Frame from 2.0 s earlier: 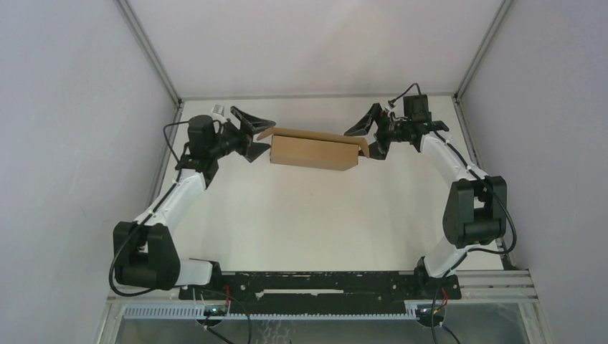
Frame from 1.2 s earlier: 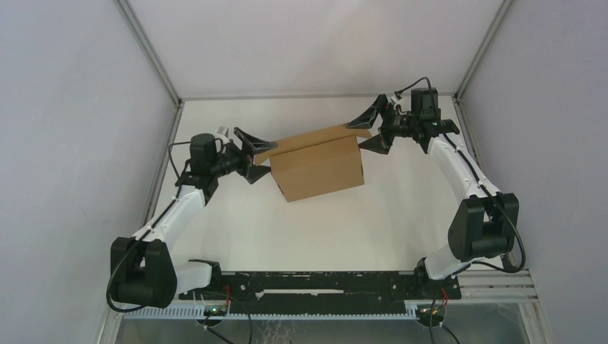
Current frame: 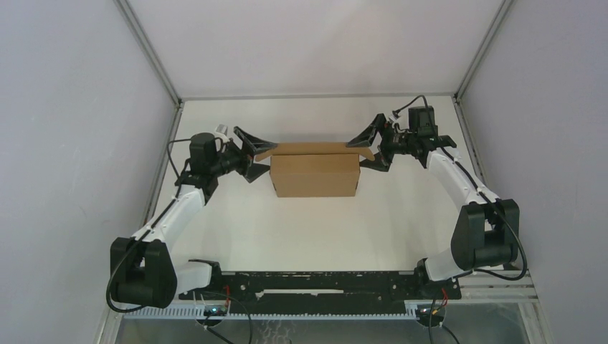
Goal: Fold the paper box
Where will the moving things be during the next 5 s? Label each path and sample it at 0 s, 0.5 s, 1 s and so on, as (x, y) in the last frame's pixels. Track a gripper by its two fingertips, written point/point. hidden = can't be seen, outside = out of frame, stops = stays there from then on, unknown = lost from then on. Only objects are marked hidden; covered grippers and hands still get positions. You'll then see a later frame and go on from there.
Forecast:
robot's left gripper: (271, 166)/(277, 146) (271, 167)/(278, 148) (272, 168)/(280, 149) (274, 168)/(282, 149) (279, 171)/(286, 152) (280, 171)/(288, 152) (278, 168)/(286, 150) (267, 174)/(277, 158) (249, 170)/(262, 160) (236, 164)/(253, 155) (215, 146)/(236, 140)
robot's right gripper: (347, 146)/(357, 163) (347, 146)/(358, 163) (349, 148)/(359, 165) (352, 149)/(361, 165) (358, 147)/(367, 163) (363, 152)/(374, 166) (369, 151)/(384, 159) (381, 151)/(404, 154) (388, 155)/(414, 157) (388, 166)/(413, 167) (387, 161)/(411, 160)

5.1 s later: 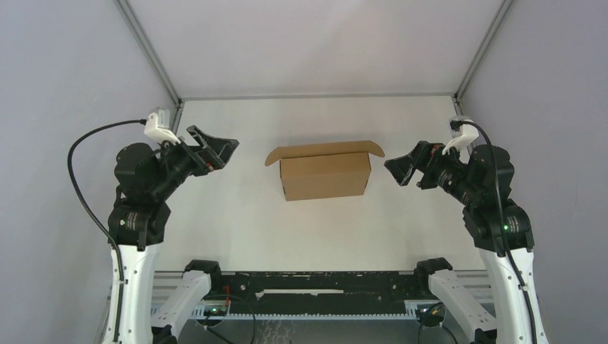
robot's left gripper: (215, 146)/(236, 139) (212, 154)/(234, 147) (211, 154)/(236, 149) (225, 138)/(248, 135) (239, 134)/(263, 137) (245, 137)/(268, 140) (238, 135)/(262, 134) (244, 140)/(267, 140) (252, 146)/(265, 149) (257, 150)/(270, 154) (260, 152)/(273, 156)
robot's right gripper: (387, 161)/(411, 160) (384, 160)/(408, 160) (384, 158)/(407, 154) (377, 144)/(396, 139) (375, 138)/(389, 134) (375, 137)/(392, 130) (382, 130)/(408, 129) (386, 128)/(403, 126) (374, 141)/(383, 139) stops

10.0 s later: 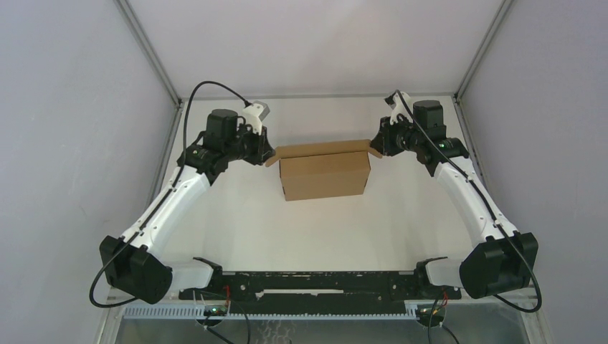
robot's left gripper: (273, 152)/(274, 152) (273, 153)/(275, 153) (275, 152)/(275, 152) (274, 150)/(274, 150) (273, 149)/(273, 149) (273, 146)/(273, 146) (278, 147)/(278, 147) (278, 145)/(278, 145) (279, 144)/(279, 144) stops

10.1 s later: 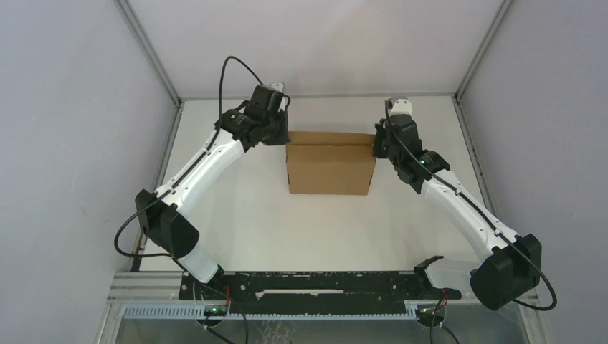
brown cardboard box: (330, 163) (330, 164) (330, 165) (330, 167) (330, 168) (331, 170) (331, 171) (332, 173) (335, 175) (338, 175) (340, 173)
robot's left gripper: (288, 140)/(288, 140) (288, 143)/(288, 143) (288, 145)/(288, 145) (288, 149)/(288, 149) (288, 151)/(288, 151) (288, 153)/(288, 153) (288, 157)/(288, 157) (289, 160)/(289, 160) (293, 161)/(293, 161) stops
robot's right gripper: (375, 142)/(375, 142) (375, 142)/(375, 142) (375, 144)/(375, 144) (375, 146)/(375, 146) (375, 147)/(375, 147) (374, 148)/(374, 148) (374, 153)/(374, 153) (371, 161)/(376, 161) (367, 166)/(382, 166) (372, 172)/(392, 174) (382, 171)/(395, 172)

